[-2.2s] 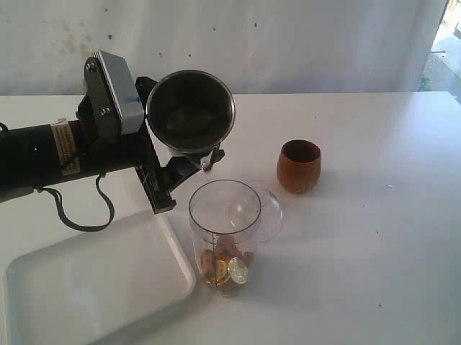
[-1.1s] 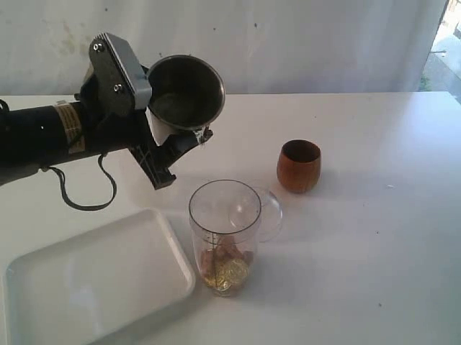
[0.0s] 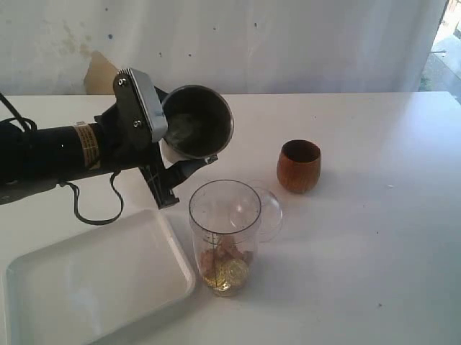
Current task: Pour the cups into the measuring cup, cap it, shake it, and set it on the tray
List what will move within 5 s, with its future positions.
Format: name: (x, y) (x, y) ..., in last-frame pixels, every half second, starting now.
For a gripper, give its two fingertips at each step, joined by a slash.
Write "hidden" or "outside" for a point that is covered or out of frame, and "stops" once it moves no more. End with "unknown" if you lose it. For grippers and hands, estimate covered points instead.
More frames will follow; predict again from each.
steel cup: (195, 127) (197, 129) (199, 130) (201, 123) (197, 109) (194, 86) (158, 56) (69, 68) (33, 120) (49, 147) (55, 150)
robot's left gripper: (207, 102)/(227, 153) (209, 100)/(225, 154) (211, 91)/(225, 148) (215, 76)/(227, 135) (210, 65)/(223, 123) (206, 51)/(235, 108) (177, 37)/(217, 60) (59, 62)/(105, 66) (46, 116)/(88, 123) (53, 137)/(93, 139) (64, 142)/(102, 144)

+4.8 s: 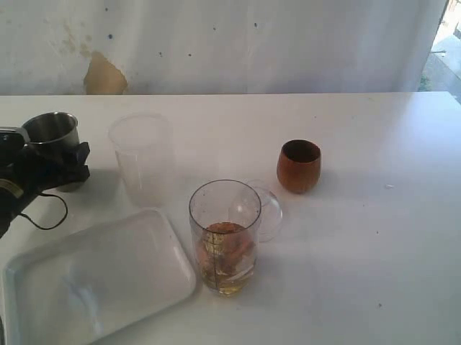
robot's left gripper: (64, 142)/(102, 144) (59, 145)/(110, 148) (48, 148)/(101, 151) (18, 150)/(78, 151) (4, 87)/(4, 88) outside outside outside outside outside outside

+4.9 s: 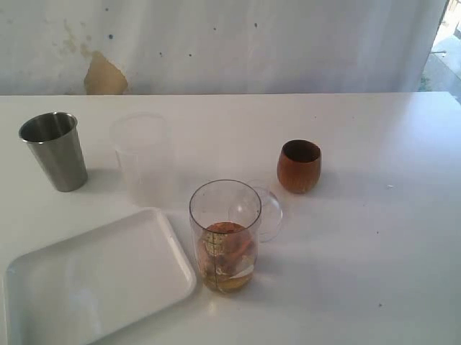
robot's right gripper: outside outside outside outside outside outside outside outside (294, 160)/(329, 151) (249, 168)/(283, 157) (248, 200)/(280, 190)

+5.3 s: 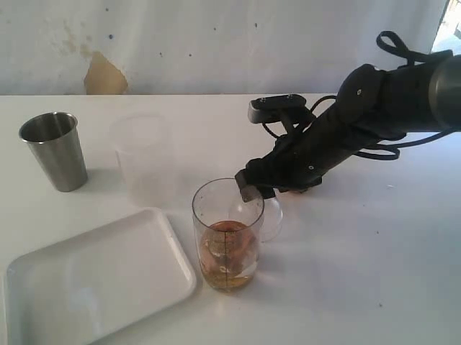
clear domed lid: (256, 212) (256, 212) (256, 212) (254, 211) (253, 211) (255, 213) (257, 215) (265, 220) (292, 228) (300, 229) (303, 228)
robot's right gripper: (246, 197)/(279, 188) (243, 180)/(276, 171) (260, 176)/(292, 173) (273, 194)/(301, 190) (264, 179)/(293, 177) (270, 190)/(299, 186) (259, 176)/(288, 175) (272, 199)/(301, 196) (307, 204)/(338, 196) (284, 199)/(315, 193) (290, 209)/(320, 201)

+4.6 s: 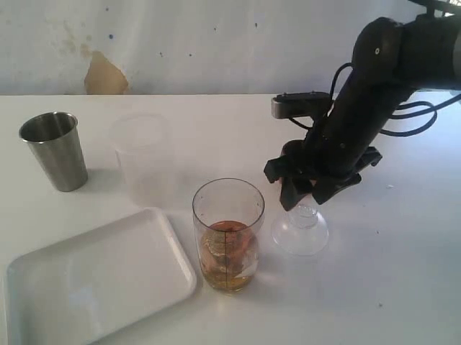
clear domed lid: (300, 229) (304, 227) (309, 225) (307, 211) (298, 178) (269, 176) (243, 189) (239, 188) (235, 185) (231, 190) (229, 191)
robot's right gripper: (285, 205)/(316, 198) (290, 208)/(319, 200) (292, 218)/(319, 211) (322, 194)/(348, 184) (316, 147)/(348, 141) (242, 153)/(276, 145) (241, 167)/(274, 158) (234, 169)/(266, 160) (227, 155)/(259, 147) (222, 165)/(254, 158) (216, 170)/(248, 158)

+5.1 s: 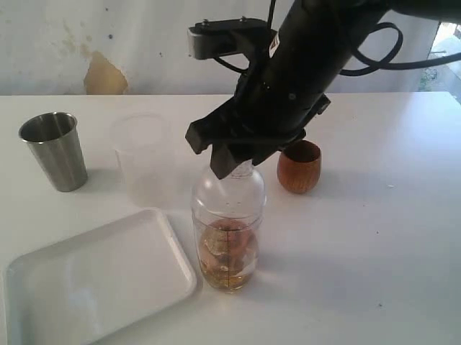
robot's right gripper: (216, 171)/(249, 159) (213, 138)/(247, 125) (289, 121)/(289, 121) (254, 147)/(254, 147) (245, 160)/(245, 160) (240, 119)/(240, 119) (242, 150)/(242, 150) (223, 150)/(223, 150) (222, 164)/(222, 164) (221, 162)/(222, 162) (204, 164)/(233, 151)

